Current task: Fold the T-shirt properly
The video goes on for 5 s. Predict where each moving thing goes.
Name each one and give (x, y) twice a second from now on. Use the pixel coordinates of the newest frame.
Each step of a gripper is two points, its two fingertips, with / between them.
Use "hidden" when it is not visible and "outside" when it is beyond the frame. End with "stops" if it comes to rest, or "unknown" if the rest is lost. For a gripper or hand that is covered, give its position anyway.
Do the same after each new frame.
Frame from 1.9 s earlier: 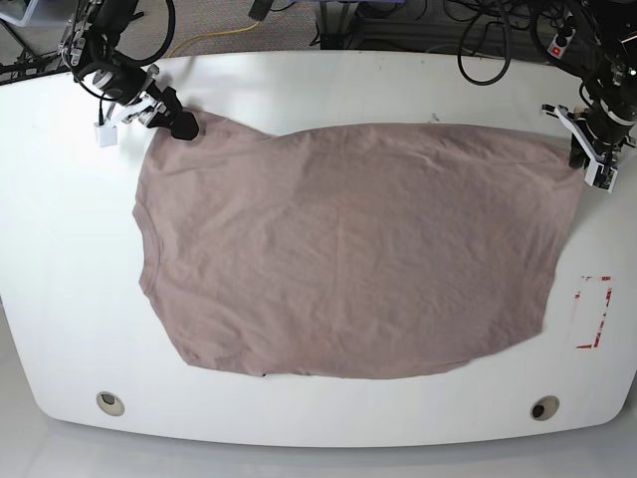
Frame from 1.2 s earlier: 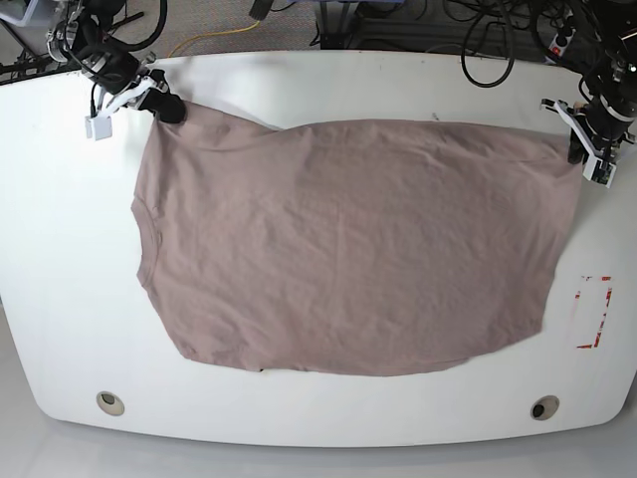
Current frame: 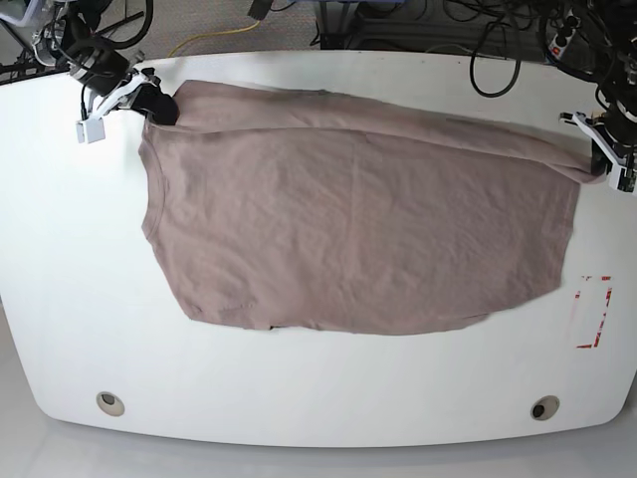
dusty pink T-shirt: (355, 211) (354, 221) (351, 228) (343, 232) stops
robot's left gripper: (599, 184)/(598, 184) (590, 222)/(589, 222) (581, 220)/(580, 220) (566, 220)/(552, 216) (581, 226)/(554, 218) (567, 207)/(541, 197) stops
robot's right gripper: (168, 126)/(167, 126) (179, 181)/(178, 181) (160, 205)/(159, 204) (157, 205)/(140, 194) (167, 150)/(151, 142) (207, 151)/(191, 144) (204, 140)/(203, 140) (204, 146)/(203, 146) (181, 198)/(181, 198) (183, 230)/(177, 228) (157, 213)/(134, 210)

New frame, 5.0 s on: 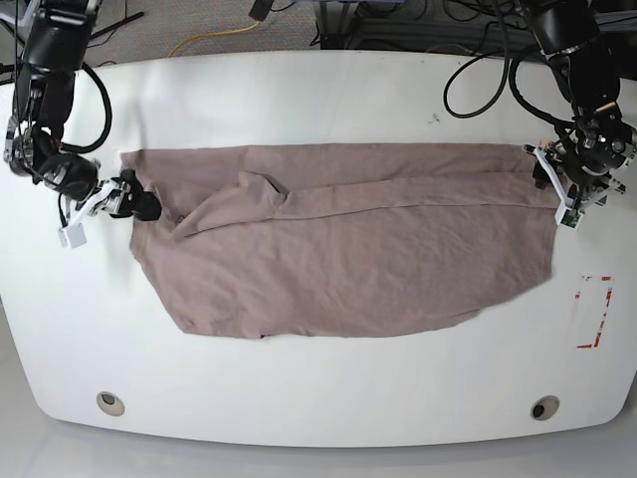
dusty pink T-shirt: (339, 235) (339, 235) (339, 235) (339, 235) (340, 235) (340, 236) (340, 217) (340, 184) (340, 169) stops
robot's left gripper: (568, 204)/(542, 194) (568, 202)/(542, 192) (583, 200)/(556, 193) (587, 199)/(560, 194) (584, 179)/(557, 175) (571, 177)/(547, 174) (560, 155)/(553, 154) (562, 102)/(554, 100) (575, 103)/(551, 96) (589, 147)/(562, 140) (614, 175)/(586, 170)
robot's right gripper: (157, 213)/(134, 210) (179, 171)/(155, 167) (143, 171)/(114, 168) (147, 174)/(115, 175) (139, 174)/(136, 174) (143, 168)/(140, 168) (143, 155)/(140, 155) (138, 111)/(135, 111) (145, 104)/(121, 110) (136, 175)/(100, 183) (160, 242)/(127, 249)

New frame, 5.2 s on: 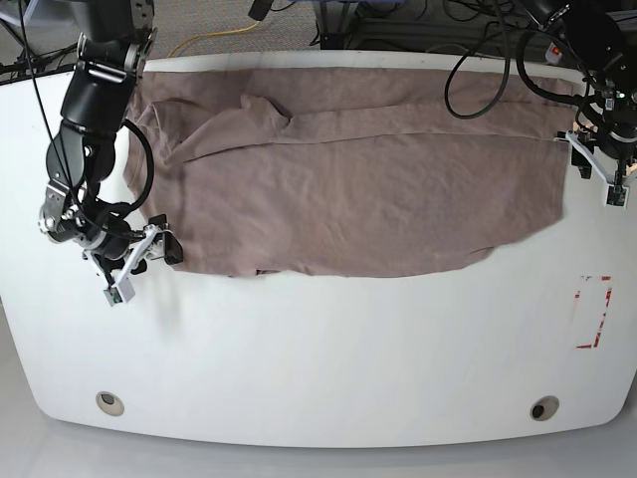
dusty pink T-shirt: (340, 168) (340, 168) (340, 168) (340, 168) (340, 168) (350, 175) (348, 174) (346, 168) (345, 165) (344, 147) (348, 132)
robot's left gripper: (616, 181)/(588, 176) (616, 179)/(588, 174) (612, 204)/(573, 201) (577, 235)/(539, 232) (555, 237)/(525, 234) (545, 248)/(543, 248) (550, 241)/(548, 240) (546, 225)/(544, 224) (535, 234)/(533, 233) (556, 225)/(554, 224) (569, 200)/(567, 199)
robot's right gripper: (177, 267)/(146, 273) (194, 271)/(166, 274) (195, 270)/(193, 270) (195, 269)/(193, 270) (195, 269)/(193, 270) (194, 270)/(192, 270) (197, 272)/(195, 272) (185, 261)/(183, 262) (165, 242)/(163, 243) (149, 205)/(146, 206) (166, 161)/(164, 162)

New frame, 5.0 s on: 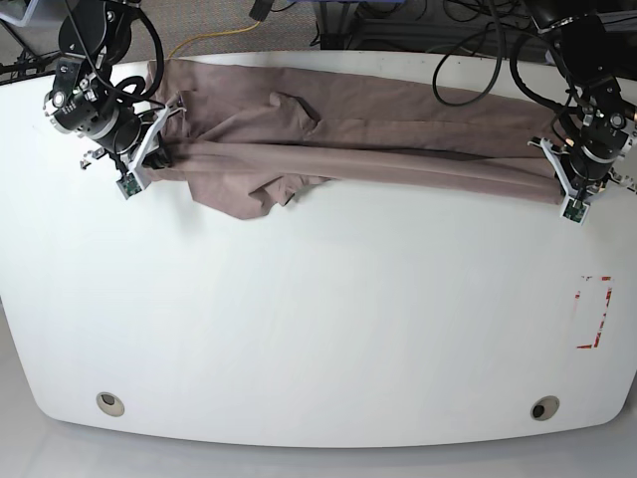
dusty pink T-shirt: (348, 132) (339, 122) (339, 122) (339, 122) (339, 122) (341, 122) (343, 120) (345, 118) (346, 116) (346, 116) (345, 126)
robot's left gripper: (569, 200)/(567, 199) (568, 173)/(565, 172) (581, 169)/(551, 152) (579, 189)/(546, 174) (576, 168)/(546, 154) (575, 167)/(545, 153) (574, 166)/(544, 152) (573, 165)/(543, 151) (572, 165)/(542, 152) (571, 169)/(541, 155) (576, 177)/(545, 165)
robot's right gripper: (166, 161)/(164, 162) (168, 132)/(166, 133) (170, 128)/(138, 137) (181, 166)/(149, 175) (193, 186)/(164, 191) (228, 186)/(209, 191) (217, 196)/(216, 197) (207, 141)/(206, 141) (176, 115)/(173, 115) (199, 113)/(175, 119) (219, 117)/(209, 120)

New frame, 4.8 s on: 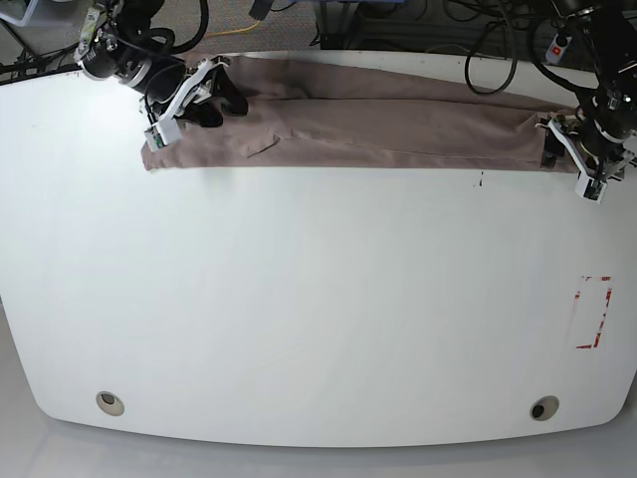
dusty pink T-shirt: (347, 116) (342, 141) (342, 157) (342, 160) (342, 160) (342, 160) (342, 160) (342, 160) (342, 160) (342, 160) (327, 161)
robot's left gripper: (579, 184)/(547, 172) (565, 158)/(536, 147) (569, 194)/(540, 183) (609, 179)/(575, 175) (593, 162)/(562, 163) (573, 162)/(543, 164) (576, 161)/(547, 162) (591, 151)/(560, 153) (585, 163)/(553, 164) (566, 163)/(561, 163) (523, 186)/(517, 184)
robot's right gripper: (237, 117)/(217, 124) (209, 141)/(199, 143) (198, 167)/(188, 169) stops

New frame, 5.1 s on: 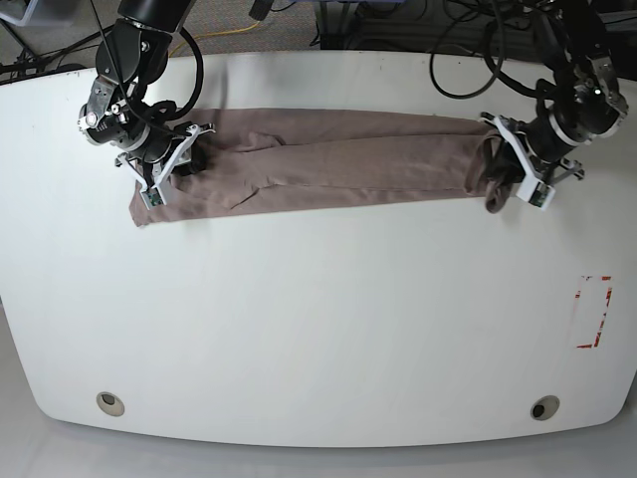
dusty pink T-shirt: (321, 161) (300, 162) (289, 162) (286, 162) (285, 163) (283, 164) (284, 162) (284, 160) (283, 163) (293, 177) (336, 183)
robot's left gripper: (495, 185)/(489, 182) (402, 180)/(397, 176) (342, 182)/(337, 176) (326, 189)/(319, 183) (294, 194)/(268, 160) (424, 197)/(394, 171) (431, 166)/(402, 144) (431, 164)/(403, 143) (429, 169)/(401, 149) (400, 175)/(374, 153) (399, 172)/(372, 151)
robot's right gripper: (198, 166)/(187, 169) (197, 166)/(187, 168) (197, 167)/(187, 169) (197, 167)/(187, 169) (196, 170)/(186, 172) (161, 189)/(123, 187) (139, 181)/(108, 170) (200, 178)/(170, 173) (171, 175)/(167, 175) (223, 200)/(218, 201) (344, 190)/(338, 194)

